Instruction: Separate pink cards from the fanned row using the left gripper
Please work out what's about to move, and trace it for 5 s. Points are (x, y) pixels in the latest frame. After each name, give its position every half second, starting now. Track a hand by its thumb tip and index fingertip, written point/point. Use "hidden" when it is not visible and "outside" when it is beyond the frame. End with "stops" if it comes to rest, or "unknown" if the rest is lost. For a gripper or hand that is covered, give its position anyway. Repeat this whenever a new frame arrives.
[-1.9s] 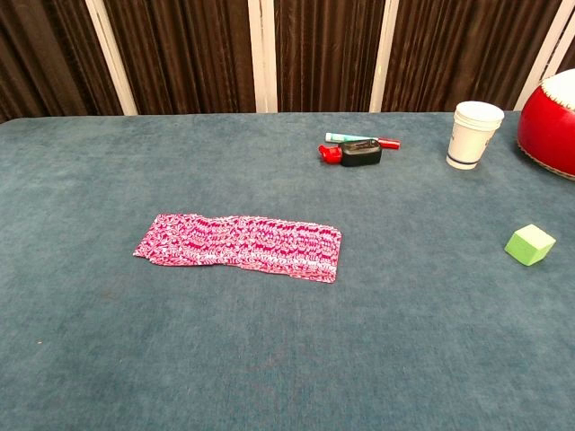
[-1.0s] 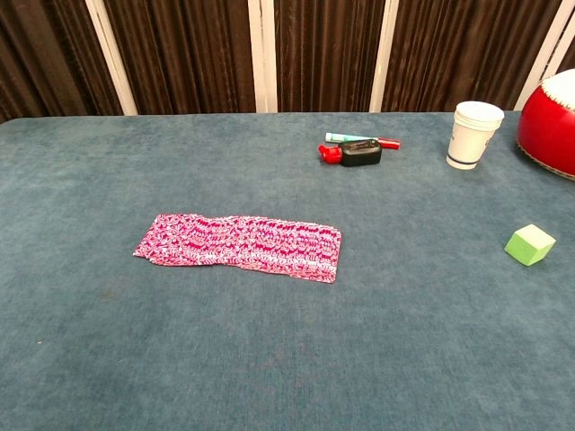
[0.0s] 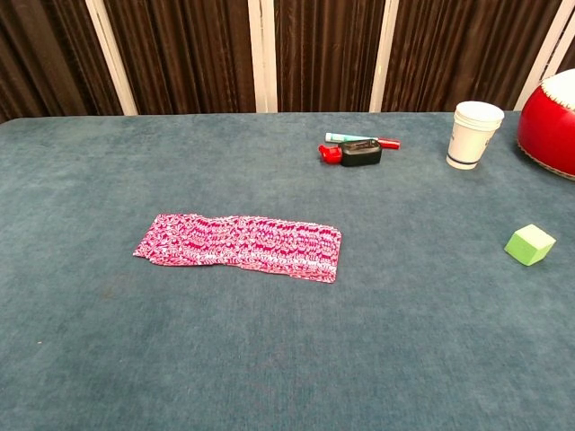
pink patterned playing card: (164, 236) (164, 236) (164, 236) (164, 236) (164, 236) (164, 236) (163, 236) (155, 236) (140, 236) (127, 235) (106, 236)
left robot hand: outside (11, 211)/(32, 161) (54, 244)/(102, 198) (98, 268)/(139, 226) (119, 277)/(157, 237) (121, 281)/(160, 239) (119, 285)/(159, 243) (111, 283)/(151, 241) (97, 282)/(136, 240) (82, 282)/(122, 238) (59, 283)/(99, 239)

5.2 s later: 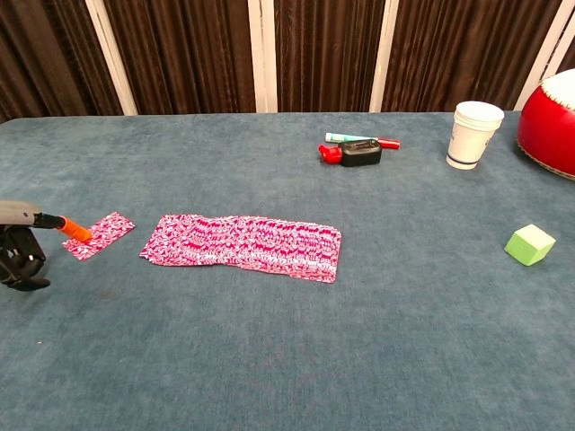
pink patterned playing card: (98, 236) (84, 236) stops
pink patterned playing card: (169, 237) (169, 237) (169, 237) (169, 237) (169, 237) (169, 237) (168, 236) (165, 233) (164, 230) (164, 224) (164, 218)
left robot hand: (50, 283)/(90, 239) (36, 282)/(77, 240) (27, 271)/(69, 230) (38, 255)/(83, 212) (93, 262)/(135, 219) (119, 278)/(159, 231) (127, 284)/(164, 234) (124, 285)/(161, 236) (124, 284)/(160, 233) (126, 278)/(161, 227) (129, 272)/(161, 221)

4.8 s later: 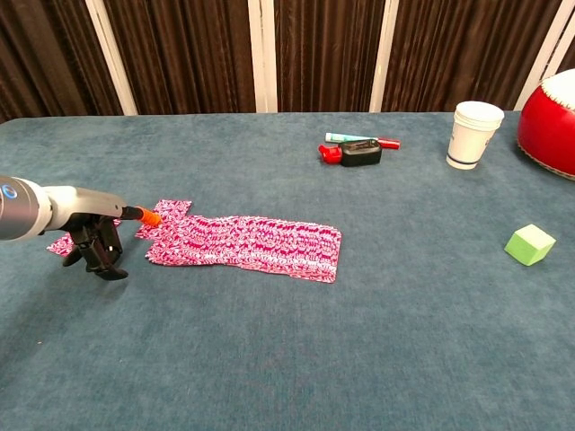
pink patterned playing card: (164, 220) (164, 215) (166, 204) (169, 194) (164, 191) stops
left robot hand: (128, 275)/(161, 223) (130, 268)/(161, 218) (136, 256)/(163, 208) (144, 245)/(166, 196) (138, 234)/(160, 189) (127, 221)/(155, 178) (110, 231)/(148, 186) (119, 257)/(159, 212) (125, 275)/(167, 230) (124, 283)/(168, 238) (114, 290)/(163, 243)

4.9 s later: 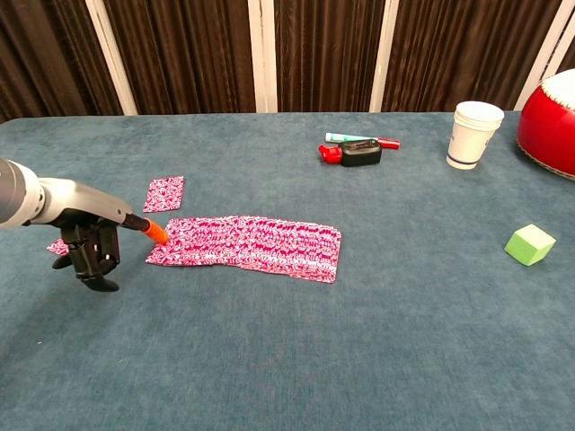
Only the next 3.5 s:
pink patterned playing card: (174, 242) (161, 250) (146, 262) (133, 274) (128, 291) (121, 306) (119, 312) (119, 312)
left robot hand: (119, 288)/(166, 242) (102, 295)/(155, 246) (78, 308)/(141, 257) (55, 324)/(128, 270) (40, 348)/(123, 288) (26, 356)/(117, 298) (18, 340)/(114, 283) (6, 250)/(61, 193)

